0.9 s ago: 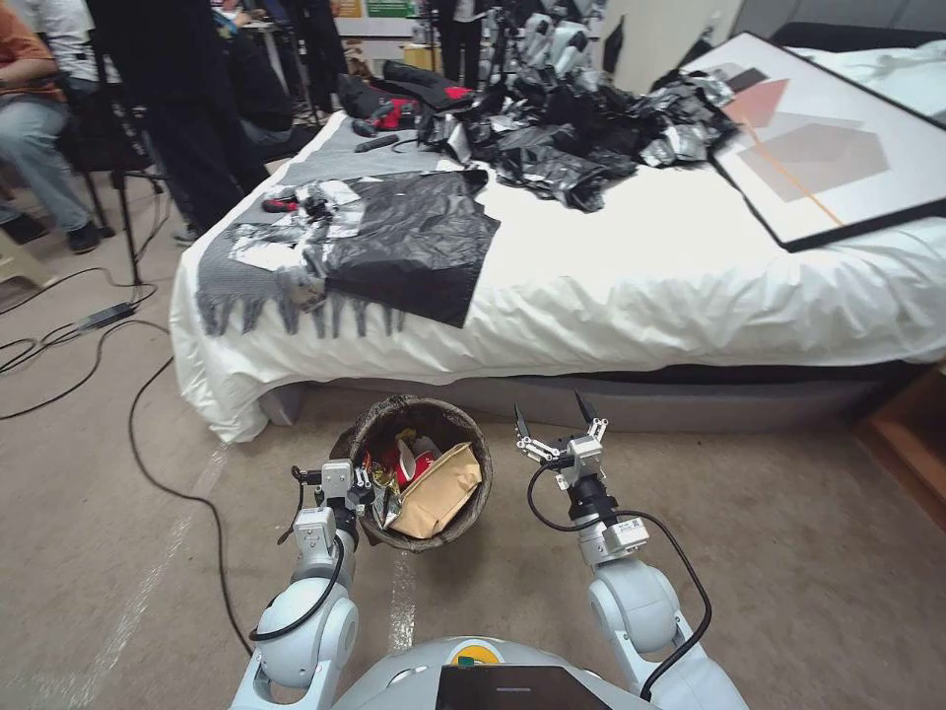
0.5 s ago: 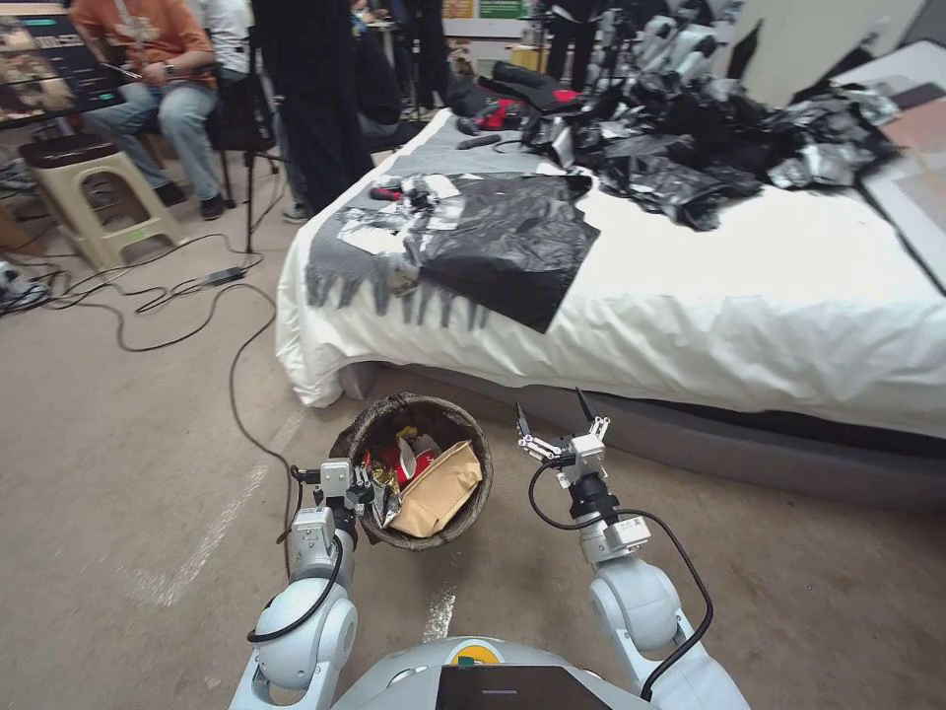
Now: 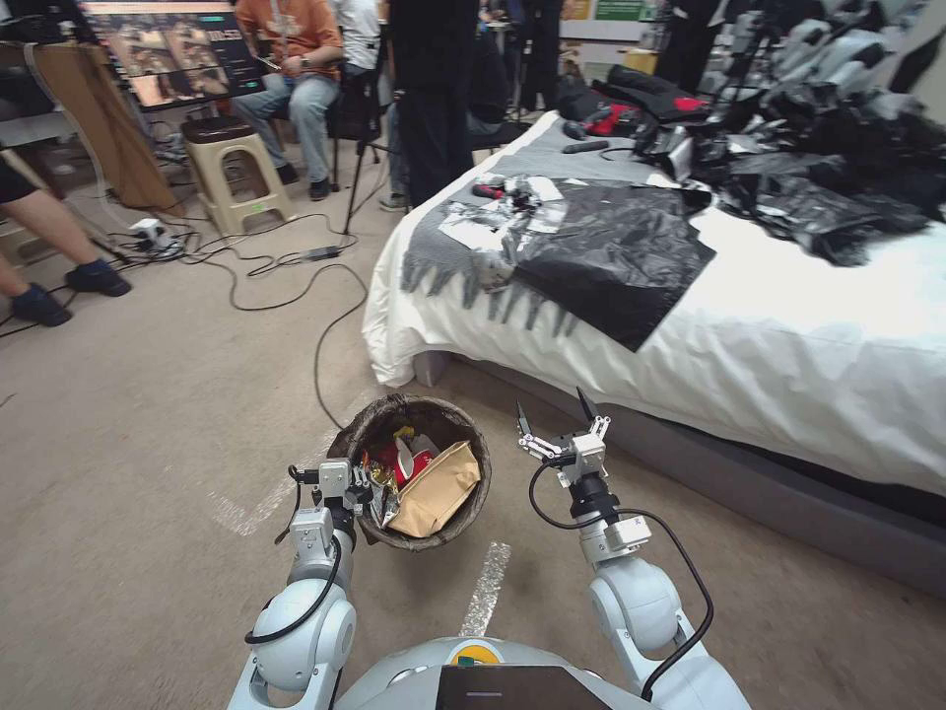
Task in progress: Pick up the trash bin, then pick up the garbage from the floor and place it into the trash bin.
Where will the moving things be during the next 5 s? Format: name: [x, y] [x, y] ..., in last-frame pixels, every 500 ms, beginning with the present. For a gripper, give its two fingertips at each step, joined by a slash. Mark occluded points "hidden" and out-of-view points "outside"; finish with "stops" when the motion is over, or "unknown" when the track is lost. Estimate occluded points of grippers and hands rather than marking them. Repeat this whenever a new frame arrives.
trash bin with black liner: [415, 473] [414, 473] [414, 473] [414, 473] [414, 473] [420, 476] [428, 490] [421, 503] [416, 501] [415, 500] [418, 490]
robot's left gripper: [360, 447]/[363, 447] [359, 446]/[362, 446] [357, 447]/[360, 447] [358, 447]/[360, 447] [358, 448]/[360, 447] [359, 447]/[361, 447] [376, 459]/[378, 458] [371, 495]/[373, 495] [371, 496]/[380, 495] [361, 486]/[397, 480] [358, 459]/[409, 453]

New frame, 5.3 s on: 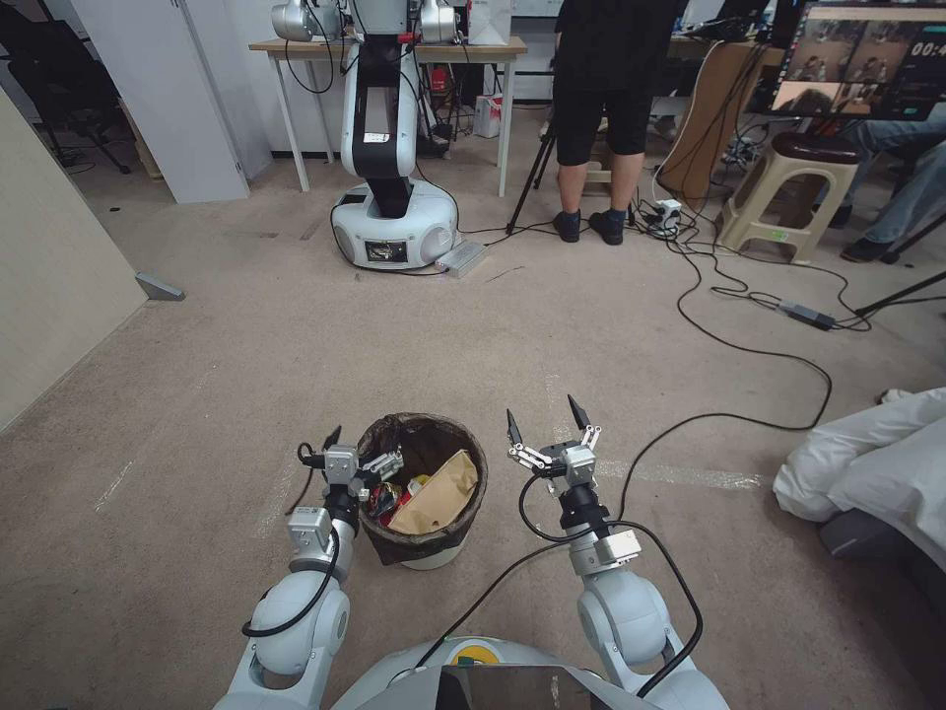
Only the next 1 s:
robot's left gripper: [347, 427]/[402, 428] [308, 409]/[371, 411] [300, 413]/[364, 413]
robot's right gripper: [564, 398]/[507, 412] [590, 414]/[530, 421] [594, 416]/[534, 422]

